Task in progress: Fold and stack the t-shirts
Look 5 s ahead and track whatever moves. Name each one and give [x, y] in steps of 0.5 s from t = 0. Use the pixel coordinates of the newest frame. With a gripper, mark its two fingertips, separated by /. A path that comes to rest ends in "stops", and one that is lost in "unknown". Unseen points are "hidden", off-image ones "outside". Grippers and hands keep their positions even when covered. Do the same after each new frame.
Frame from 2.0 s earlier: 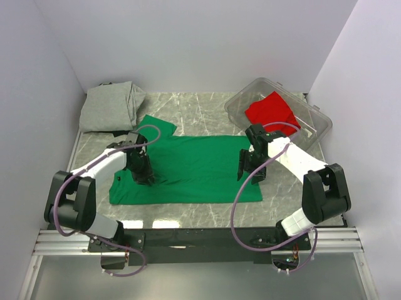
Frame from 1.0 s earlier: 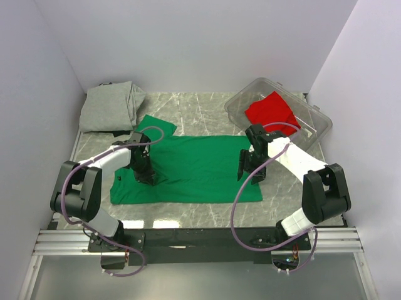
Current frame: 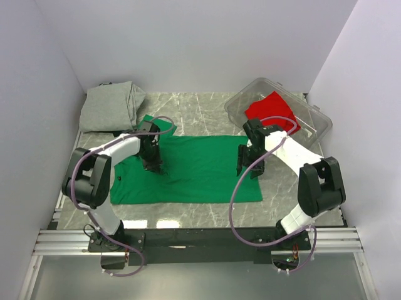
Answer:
green t-shirt: [184, 167] [184, 167] [184, 167] [184, 167] [184, 167] [181, 178] [179, 188] stops
robot's left gripper: [161, 173]/[161, 173] [164, 167]/[165, 167] [158, 158]/[170, 155] [147, 167]/[159, 162] [145, 173]/[156, 167] [140, 185]/[152, 179] [136, 195]/[148, 188] [138, 161]/[149, 153] [139, 151]/[150, 144] stops
robot's right gripper: [238, 175]/[250, 178] [237, 172]/[249, 174] [235, 167]/[247, 169] [229, 162]/[241, 164] [229, 170]/[241, 172] [229, 181]/[241, 183] [228, 191]/[241, 193] [239, 159]/[253, 161] [245, 145]/[253, 147] [245, 150]/[253, 152] [246, 156]/[253, 157]

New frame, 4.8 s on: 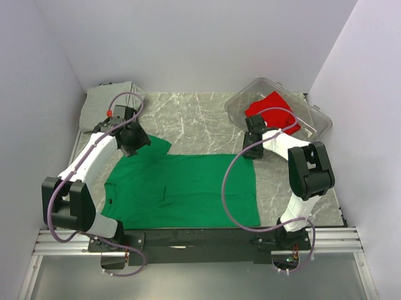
green t-shirt: [179, 188] [179, 188] [179, 188] [179, 188] [179, 188] [179, 188] [179, 187] [181, 173] [181, 169] [181, 171] [182, 175]
robot's left gripper: [137, 152]/[149, 144] [137, 153]/[149, 144] [137, 141]/[146, 136] [140, 132]/[144, 130] [137, 132]/[141, 130] [140, 131]/[140, 131] [143, 130]/[143, 130] [145, 112]/[145, 112] [146, 117]/[146, 117] [139, 133]/[139, 133] [128, 146]/[128, 146]
robot's right gripper: [246, 156]/[253, 158] [247, 155]/[251, 156] [249, 155]/[249, 155] [248, 155]/[248, 155] [248, 155]/[248, 155] [248, 155]/[248, 155] [248, 153]/[248, 153] [247, 137]/[247, 137] [247, 139]/[247, 139] [250, 147]/[250, 147] [252, 151]/[252, 151]

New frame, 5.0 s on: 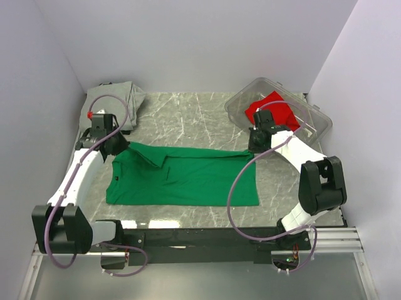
robot's left gripper: [128, 146]/[128, 146] [122, 153]/[122, 153] [119, 160]/[119, 160] [118, 161]/[118, 161] [124, 166]/[124, 166] [126, 178]/[126, 178] [126, 184]/[126, 184] [126, 184]/[126, 184] [126, 184]/[126, 184] [126, 185]/[126, 185] [126, 190]/[126, 190]
robot's right gripper: [252, 151]/[252, 151] [255, 155]/[255, 155] [253, 165]/[255, 165] [246, 166]/[261, 167] [205, 158]/[216, 156] [170, 184]/[178, 180] [155, 193]/[163, 189] [151, 187]/[157, 184] [156, 185]/[156, 185] [155, 185]/[155, 185] [158, 185]/[158, 185]

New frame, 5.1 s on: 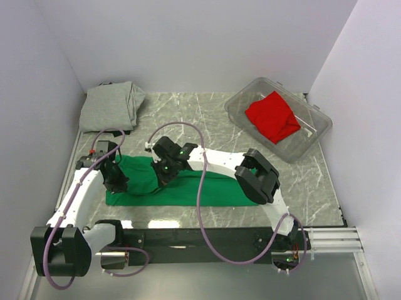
green t-shirt: [182, 181] [182, 181] [182, 181] [183, 181] [184, 179] [186, 176] [192, 173] [196, 172] [196, 168] [194, 165] [194, 165]
robot's left gripper: [126, 190]/[126, 190] [122, 197]/[129, 192] [126, 187]/[135, 179] [138, 170]/[146, 163] [143, 164]/[152, 159] [150, 157]/[161, 153] [165, 139]/[175, 136] [194, 127]/[203, 125] [203, 124]/[211, 123] [207, 120]/[214, 117] [198, 105]/[207, 101]
robot's right gripper: [160, 186]/[160, 186] [161, 190]/[167, 186] [176, 170]/[185, 165] [211, 156]/[221, 154] [215, 166]/[225, 165] [217, 168]/[227, 168] [215, 184]/[225, 185] [205, 197]/[215, 198] [193, 198]/[204, 197] [193, 198]/[205, 197] [211, 213]/[224, 211]

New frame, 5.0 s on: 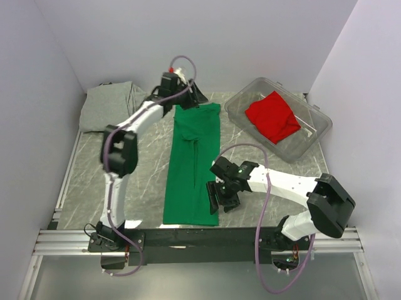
green t-shirt: [194, 165] [194, 165] [194, 165] [194, 165] [194, 165] [194, 165] [194, 165] [194, 165] [194, 165] [194, 159] [195, 147]
robot's left gripper: [198, 105]/[207, 101] [160, 161]/[171, 157] [149, 199]/[160, 194] [154, 216]/[164, 212] [159, 222]/[168, 218] [159, 222]/[167, 219] [163, 221]/[167, 220] [164, 220]/[164, 220] [164, 217]/[164, 217] [168, 198]/[168, 198] [171, 161]/[171, 161]
robot's right gripper: [211, 213]/[224, 211] [213, 224]/[224, 222] [211, 225]/[219, 223] [215, 225]/[215, 224] [214, 225]/[214, 225] [215, 225]/[215, 225] [215, 225]/[215, 225] [216, 225]/[216, 225] [216, 225]/[216, 225] [211, 209]/[211, 209] [210, 175]/[210, 175]

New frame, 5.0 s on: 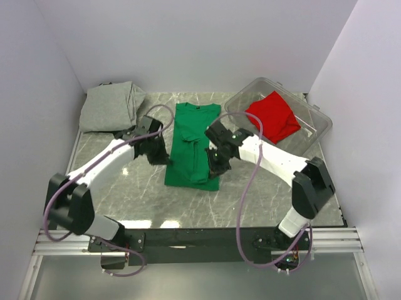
green t-shirt: [195, 148] [195, 141] stops
robot's left gripper: [170, 163]/[170, 163] [176, 140]/[176, 140] [175, 139]/[175, 139] [170, 136]/[177, 132] [164, 149]/[173, 144] [163, 165]/[172, 161] [164, 167]/[173, 163] [166, 169]/[172, 166] [171, 168]/[171, 168] stops
robot's right gripper: [211, 177]/[211, 177] [213, 149]/[213, 149] [217, 146]/[217, 146] [212, 140]/[224, 141] [210, 145]/[223, 145] [215, 171]/[223, 172] [216, 172]/[219, 172] [217, 172]/[218, 172] [218, 172]/[218, 172] [220, 174]/[220, 174] [221, 174]/[221, 174]

